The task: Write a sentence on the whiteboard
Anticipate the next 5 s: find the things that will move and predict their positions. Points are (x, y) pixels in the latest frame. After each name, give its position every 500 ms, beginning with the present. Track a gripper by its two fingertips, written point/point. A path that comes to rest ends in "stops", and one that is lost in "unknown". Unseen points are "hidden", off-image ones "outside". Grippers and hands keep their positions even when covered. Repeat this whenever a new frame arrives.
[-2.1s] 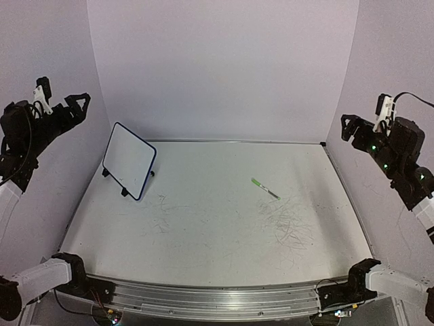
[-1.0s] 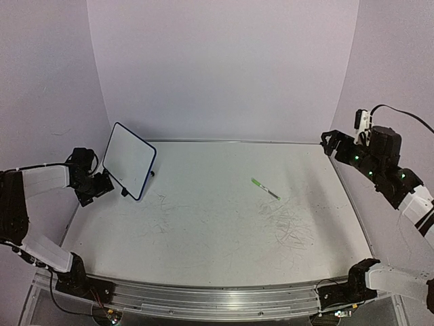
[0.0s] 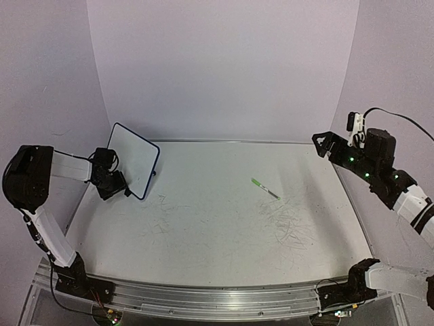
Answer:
blue-framed whiteboard: (132, 161) (133, 160) (134, 160) (134, 160) (135, 160) (144, 162) (163, 167) (185, 171) (191, 173) stops
robot's left gripper: (113, 193)/(125, 186) (138, 201)/(150, 195) (121, 191)/(139, 189) (125, 190)/(138, 192) (132, 192)/(137, 194) (150, 195)/(152, 196) (192, 208)/(195, 208) (197, 207)/(209, 207) (154, 158)/(177, 157) (126, 140)/(152, 142) (113, 138)/(138, 139)
robot's right gripper: (314, 137)/(333, 146) (308, 141)/(326, 151) (305, 143)/(324, 152) (301, 145)/(319, 152) (304, 144)/(321, 151) (297, 151)/(314, 159) (273, 172)/(293, 176) (259, 188)/(281, 192) (200, 197)/(222, 198) (198, 212)/(214, 212) (198, 206)/(209, 206)

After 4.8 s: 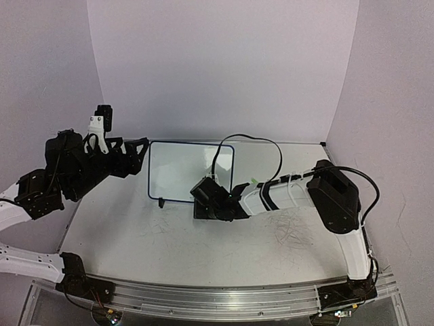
blue-framed whiteboard: (191, 173) (190, 173) (190, 173) (190, 173) (190, 173) (190, 173) (206, 183) (225, 195) (230, 198) stops
robot's left gripper: (121, 140)/(147, 142) (112, 139)/(137, 140) (118, 143)/(145, 145) (129, 145)/(158, 148) (125, 139)/(154, 142) (119, 136)/(147, 138) (121, 138)/(150, 139) (139, 141)/(169, 145) (146, 139)/(176, 144) (147, 138)/(177, 144) (144, 136)/(174, 140)
robot's right gripper: (197, 208)/(211, 209) (203, 205)/(207, 205) (216, 209)/(216, 209) (214, 207)/(228, 205) (197, 203)/(210, 203) (201, 204)/(207, 204) (219, 207)/(221, 207) (247, 224)/(250, 223) (249, 223)/(264, 218) (309, 170)/(326, 175) (283, 183)/(296, 184)

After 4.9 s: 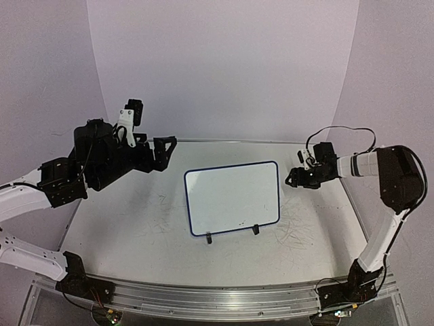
white marker pen: hidden hidden hidden (300, 172) (272, 161) (241, 177) (233, 185) (231, 186) (229, 181) (227, 171) (228, 148)
green marker cap: hidden hidden hidden (296, 162) (262, 147) (226, 163) (217, 172) (216, 172) (212, 168) (209, 160) (207, 140)
robot's left gripper: (146, 137)/(175, 142) (147, 138)/(177, 143) (151, 141)/(180, 147) (148, 139)/(178, 144) (182, 142)/(204, 146) (212, 158)/(224, 155) (219, 166)/(224, 163) (219, 173)/(223, 171) (221, 175)/(221, 175) (215, 163)/(216, 163) (215, 139)/(216, 138)
robot's right gripper: (287, 181)/(300, 183) (264, 189)/(277, 185) (270, 191)/(277, 188) (292, 187)/(293, 187) (294, 145)/(295, 144) (242, 190)/(242, 188) (235, 191)/(236, 190) (235, 191)/(236, 190) (235, 191)/(236, 189) (243, 177)/(265, 168) (237, 151)/(239, 156)

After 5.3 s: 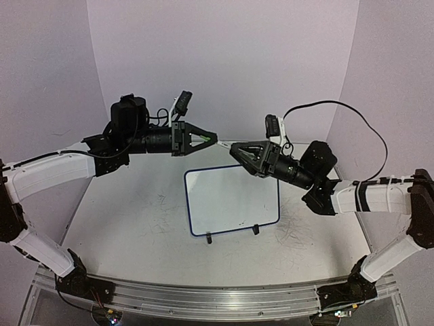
white marker pen: (229, 147) (228, 146) (226, 144) (231, 142) (271, 149) (287, 145) (286, 148) (285, 151) (293, 155) (297, 158) (287, 161)
green marker cap: (207, 139) (207, 139) (205, 137) (202, 134) (159, 133) (150, 183) hidden hidden (149, 211) stops
robot's left gripper: (215, 139)/(216, 138) (216, 139)/(216, 139) (215, 137)/(215, 136) (215, 135)/(215, 134) (174, 135)/(174, 134) (154, 186)/(156, 186) (150, 214)/(151, 214) (145, 212)/(154, 213) (139, 188)/(157, 188) (132, 159)/(154, 157) (161, 169)/(174, 163)
robot's right gripper: (233, 146)/(231, 151) (229, 140)/(226, 143) (225, 142)/(224, 144) (225, 141)/(225, 142) (263, 150)/(263, 151) (285, 145)/(286, 146) (284, 150)/(285, 150) (284, 152)/(285, 152) (288, 159)/(290, 159) (295, 159)/(297, 159) (285, 162)/(287, 162)

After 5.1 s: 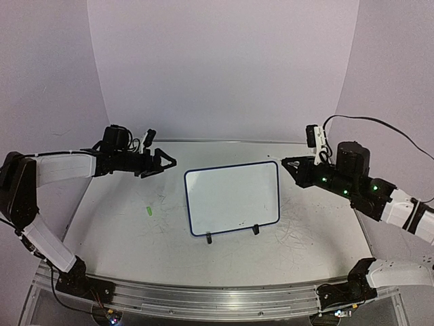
white marker pen: (285, 161) (239, 167) (219, 175) (210, 182) (207, 181) (206, 182) (205, 184) (203, 182) (203, 182) (203, 182) (203, 186)
robot's left gripper: (163, 168)/(175, 162) (173, 167)/(178, 165) (186, 177)/(188, 177) (188, 178)/(188, 178) stops
robot's right gripper: (283, 162)/(284, 162) (239, 168)/(240, 167) (217, 175)/(219, 174) (207, 183)/(209, 182) (205, 183)/(207, 182) (204, 185)/(206, 184) (203, 188)/(205, 187) (201, 186)/(202, 185) (202, 185)/(203, 184) (202, 186)/(204, 185) (202, 189)/(204, 188)

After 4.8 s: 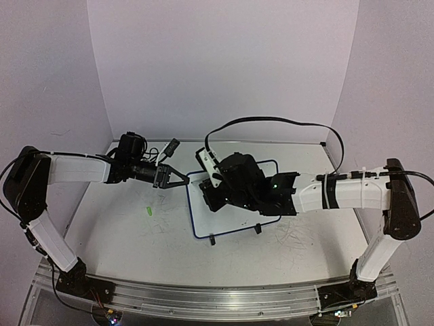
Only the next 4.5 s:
white marker pen: (203, 182) (204, 190) (205, 194) (206, 191) (207, 184) (209, 183) (211, 183) (212, 188) stops
robot's right gripper: (202, 186)/(204, 185) (203, 193)/(205, 192) (204, 197)/(205, 196) (205, 193)/(207, 192) (205, 187)/(207, 186) (206, 185)/(208, 184) (210, 188)/(212, 187) (211, 193)/(213, 192) (212, 197)/(214, 196) (213, 196)/(214, 195)

